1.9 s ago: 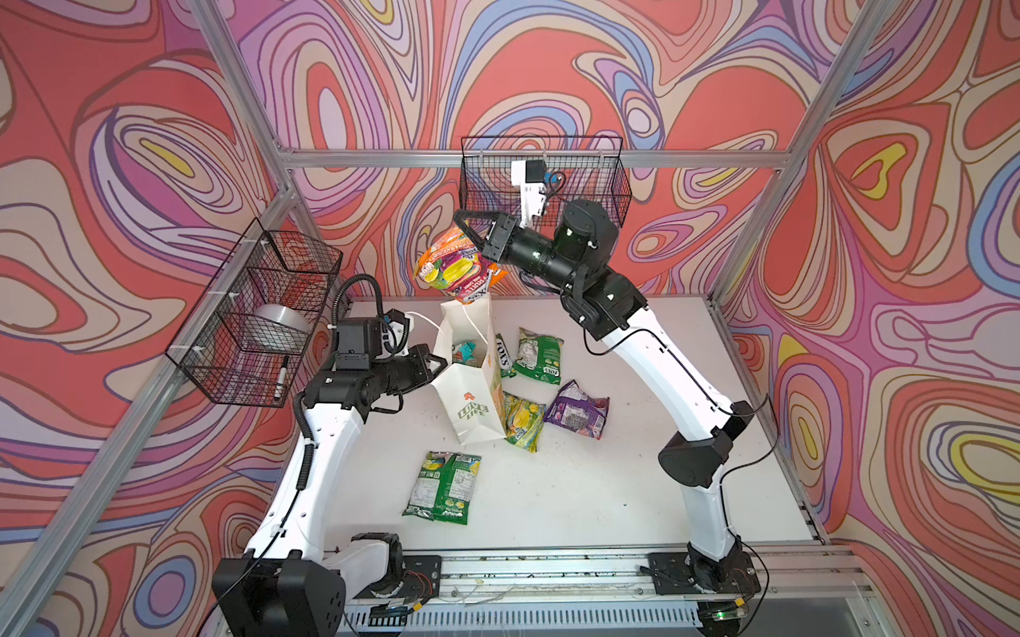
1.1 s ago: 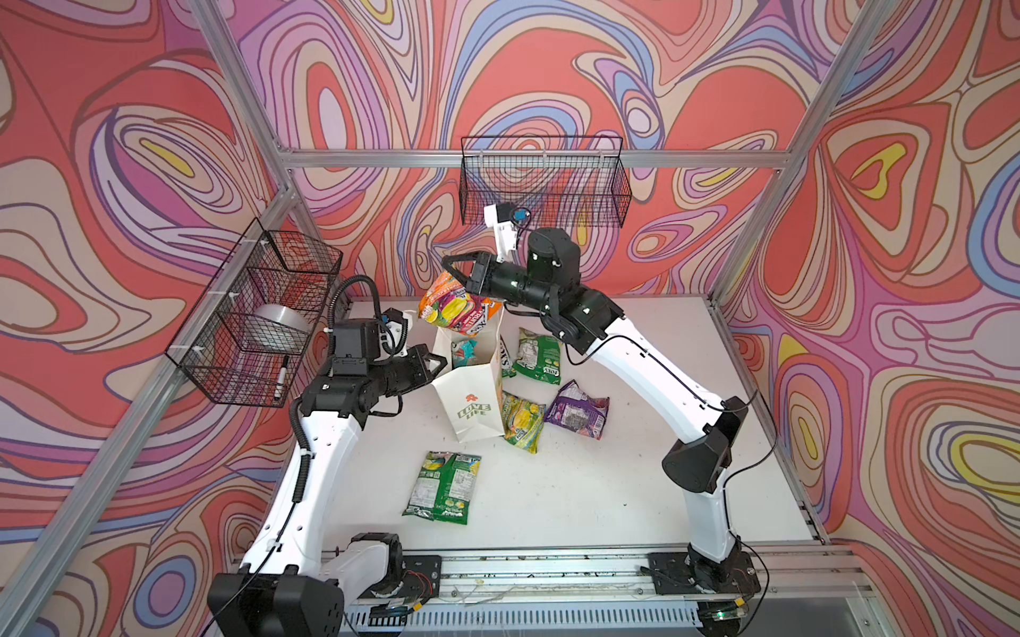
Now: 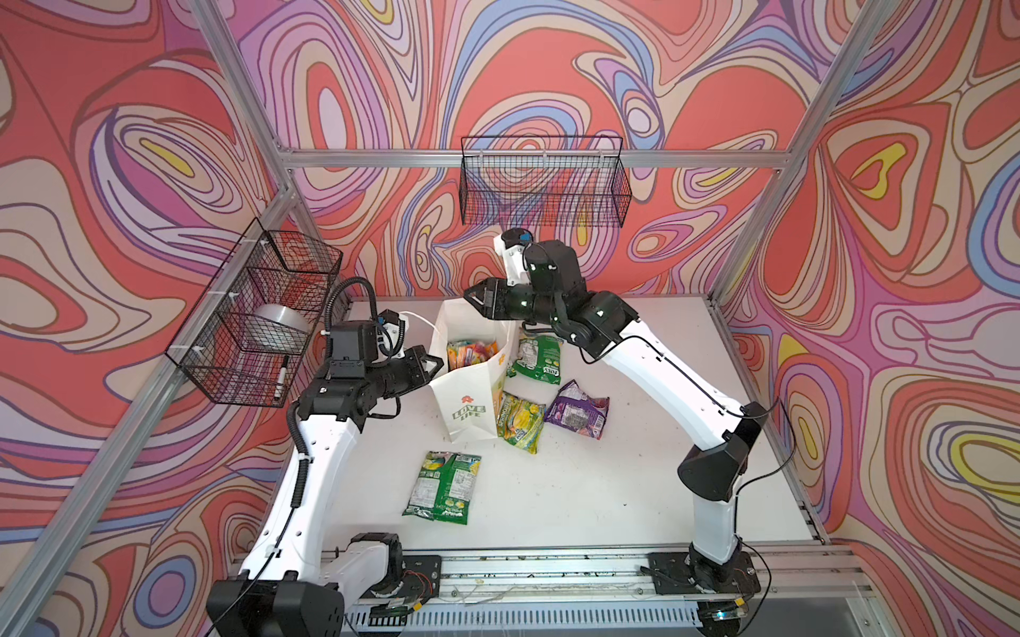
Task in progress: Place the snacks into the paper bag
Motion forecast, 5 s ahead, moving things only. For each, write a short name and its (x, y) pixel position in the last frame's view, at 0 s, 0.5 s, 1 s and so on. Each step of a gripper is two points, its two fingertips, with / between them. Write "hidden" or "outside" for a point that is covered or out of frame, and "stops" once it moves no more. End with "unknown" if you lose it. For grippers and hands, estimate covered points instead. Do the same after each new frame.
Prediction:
purple snack packet: (577, 411) (577, 411) (577, 411) (577, 411) (577, 411) (577, 411) (576, 410) (575, 407) (579, 389) (574, 342) (531, 296)
robot's right gripper: (465, 293)/(476, 294) (459, 281)/(486, 280) (551, 292)/(590, 294) (617, 368)/(650, 385) (608, 400)/(636, 420) (596, 403)/(619, 424) (582, 409)/(603, 428) (587, 412)/(593, 417) (594, 400)/(596, 401) (595, 347)/(596, 348) (562, 271)/(564, 271)

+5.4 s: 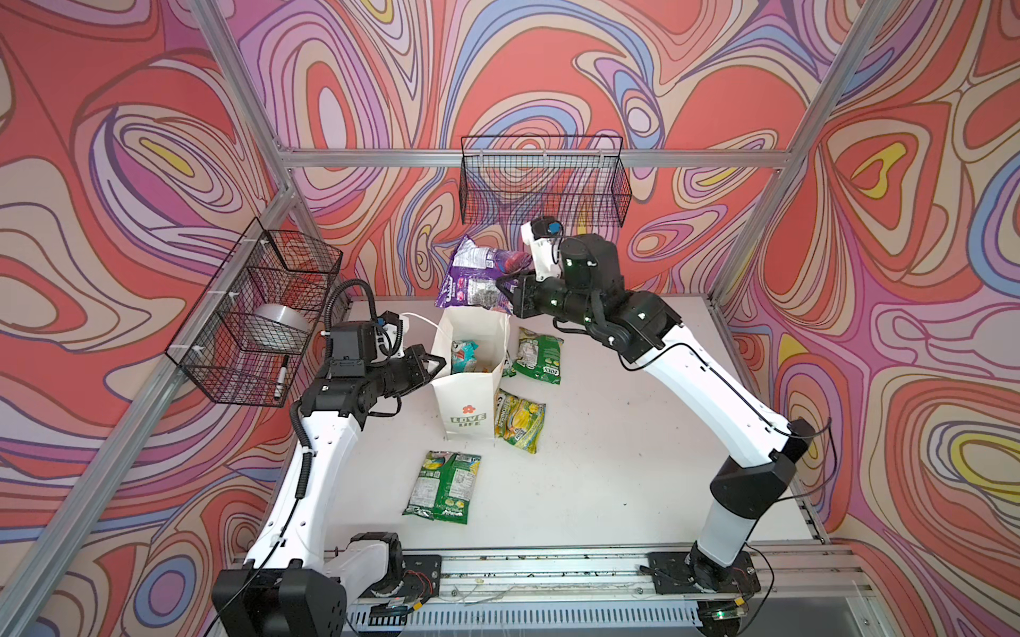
purple snack packet: (480, 277) (470, 311) (477, 333) (484, 345) (487, 354) (492, 354) (492, 355) (492, 355) (491, 355) (488, 354) hidden
white paper bag: (470, 373) (470, 373) (470, 371) (472, 371) (472, 371) (472, 371) (472, 371) (472, 371) (471, 370) (507, 372) (589, 382)
robot's left gripper: (443, 363)/(444, 363) (443, 363)/(444, 363) (443, 363)/(444, 363) (443, 363)/(444, 363) (443, 364)/(443, 363) (443, 364)/(443, 363) (442, 364)/(443, 363) (442, 364)/(443, 363) (438, 363)/(439, 363) (456, 334)/(457, 334) (553, 341)/(554, 341)
robot's right gripper: (500, 282)/(502, 282) (490, 310)/(492, 310) (498, 330)/(500, 329) (499, 337)/(504, 336) (485, 336)/(511, 328) (497, 301)/(541, 288) (503, 327)/(547, 319) (514, 321)/(545, 319) (511, 317)/(511, 317) (505, 280)/(505, 280) (602, 273)/(602, 273)

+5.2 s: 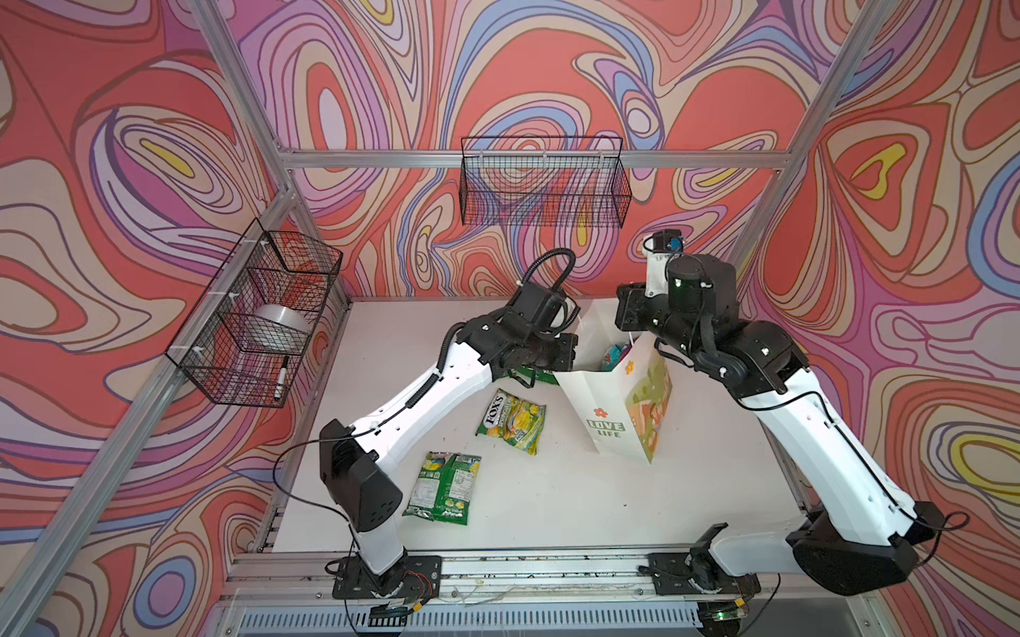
purple snack packet: hidden (580, 358) (612, 381) (621, 383) (625, 384) (623, 384) (622, 385) stops
white paper bag: (617, 385) (582, 374) (597, 382) (608, 383) stops
robot's left gripper: (571, 354)/(572, 354) (558, 359)/(559, 359) (572, 364)/(573, 364) (581, 365)/(582, 365) (588, 369)/(589, 369) (589, 369)/(589, 369) (589, 369)/(590, 369) (579, 352)/(623, 361) (467, 354)/(514, 355) (415, 487)/(461, 471) (427, 498)/(470, 487)
robot's right gripper: (618, 289)/(618, 289) (608, 310)/(608, 310) (620, 316)/(638, 318) (677, 280)/(730, 296) (662, 356)/(707, 374) (657, 365)/(688, 379) (665, 367)/(672, 370) (658, 360)/(658, 360) (651, 358)/(651, 358) stops

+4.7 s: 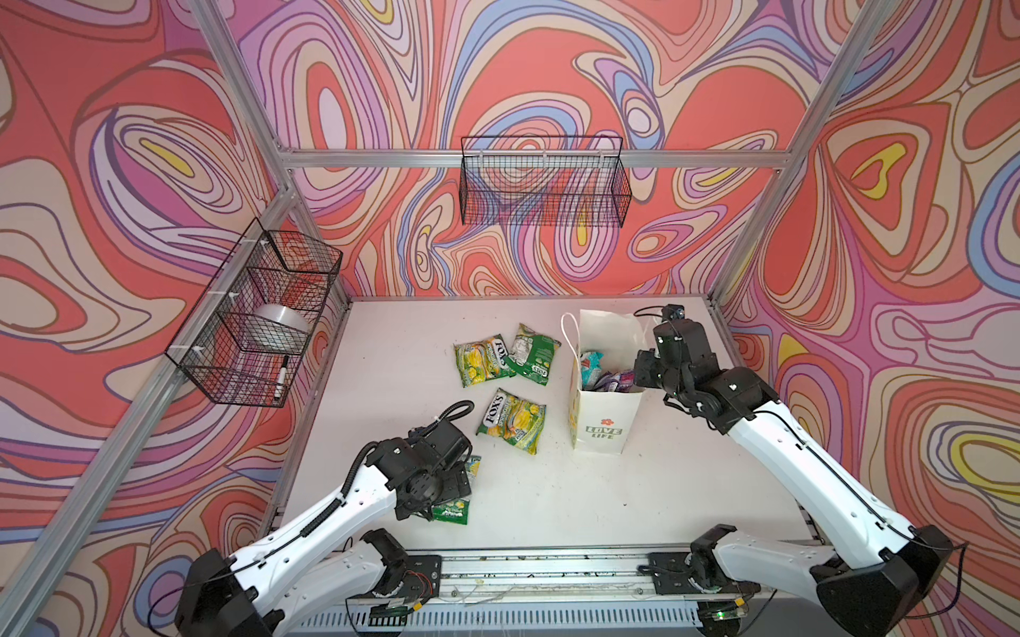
green snack packet: (443, 487) (443, 487) (443, 486) (444, 482) (452, 443) (503, 359) (597, 325) (635, 330) (626, 336) (615, 359) (609, 373)
robot's left gripper: (415, 503)/(460, 487) (428, 498)/(471, 487) (428, 500)/(466, 490) (438, 491)/(456, 485) (447, 456)/(460, 451) (475, 357)/(488, 355) (613, 325)/(623, 324) (639, 337)/(647, 335) (618, 343)/(626, 340) (616, 358)/(634, 356) (610, 340)/(653, 339)

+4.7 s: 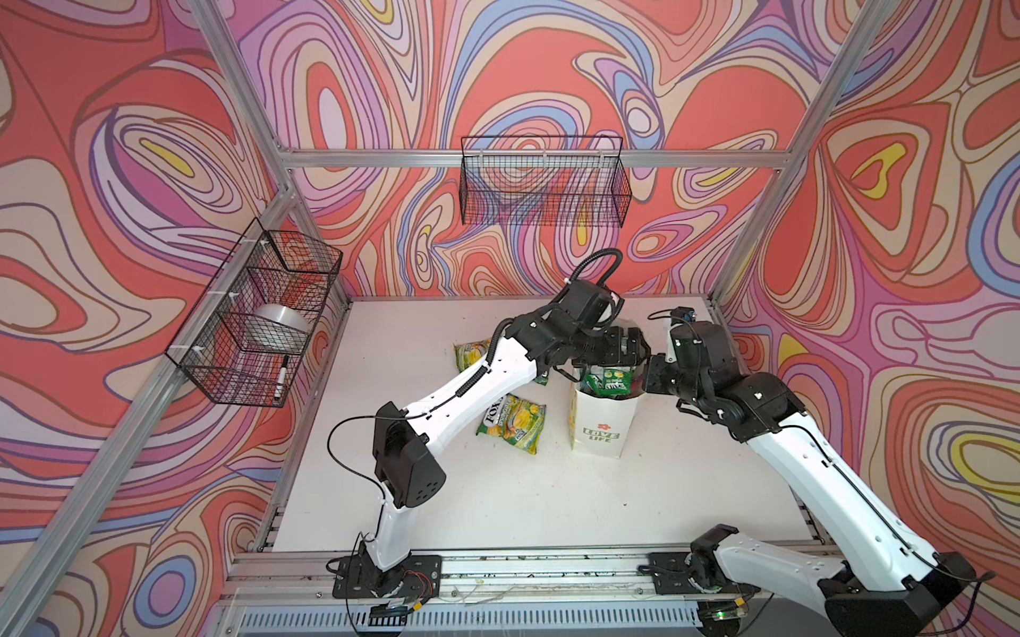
robot's left gripper: (607, 355)/(649, 353) (620, 333)/(664, 334) (614, 347)/(644, 350) (579, 315)/(625, 328) (507, 352)/(553, 361) (486, 402)/(528, 408) (478, 413)/(519, 419) (472, 414)/(513, 419) (483, 419)/(521, 426) (493, 409)/(530, 415) (501, 411)/(518, 413)
robot's right gripper: (649, 364)/(649, 364) (651, 364)/(651, 364) (651, 365)/(651, 365) (644, 354)/(644, 354) (651, 351)/(651, 351) (653, 352)/(689, 359) (654, 354)/(688, 361) (666, 370)/(670, 371) (662, 368)/(662, 368) stops

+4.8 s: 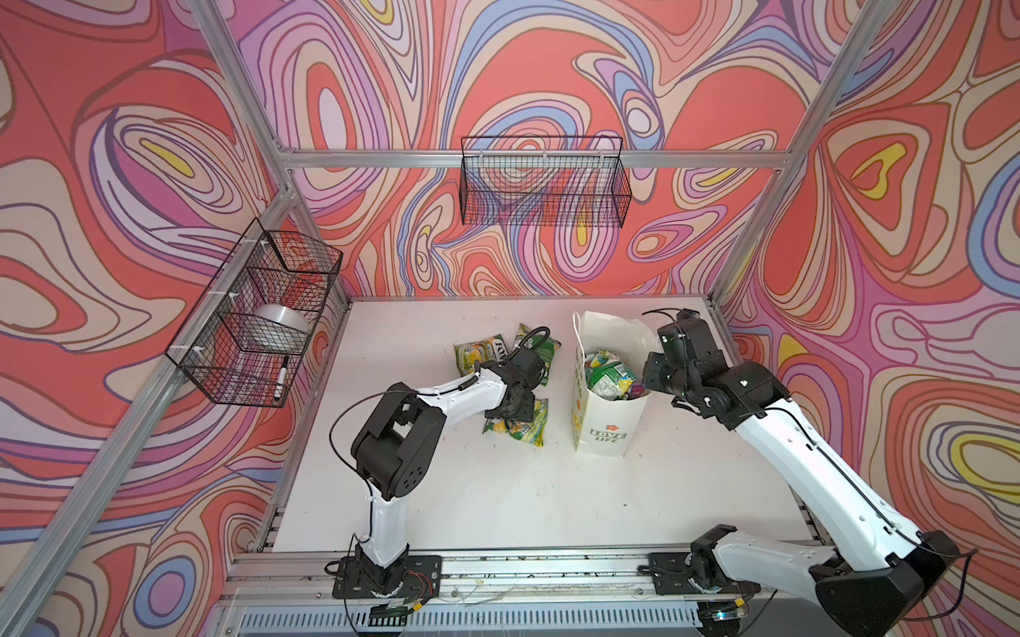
yellow-green snack packet: (518, 417) (512, 421) (508, 424) (508, 424) (508, 423) (508, 420) (503, 406) (487, 385) (528, 347) (598, 337) (625, 352)
robot's left gripper: (499, 412)/(524, 414) (499, 413)/(508, 414) (480, 410)/(516, 412) (474, 413)/(511, 415) (480, 414)/(515, 415) (498, 416)/(507, 416) (493, 402)/(499, 401) (463, 386)/(468, 385) (490, 336)/(495, 335) (599, 316)/(605, 318) (611, 322)/(616, 325)

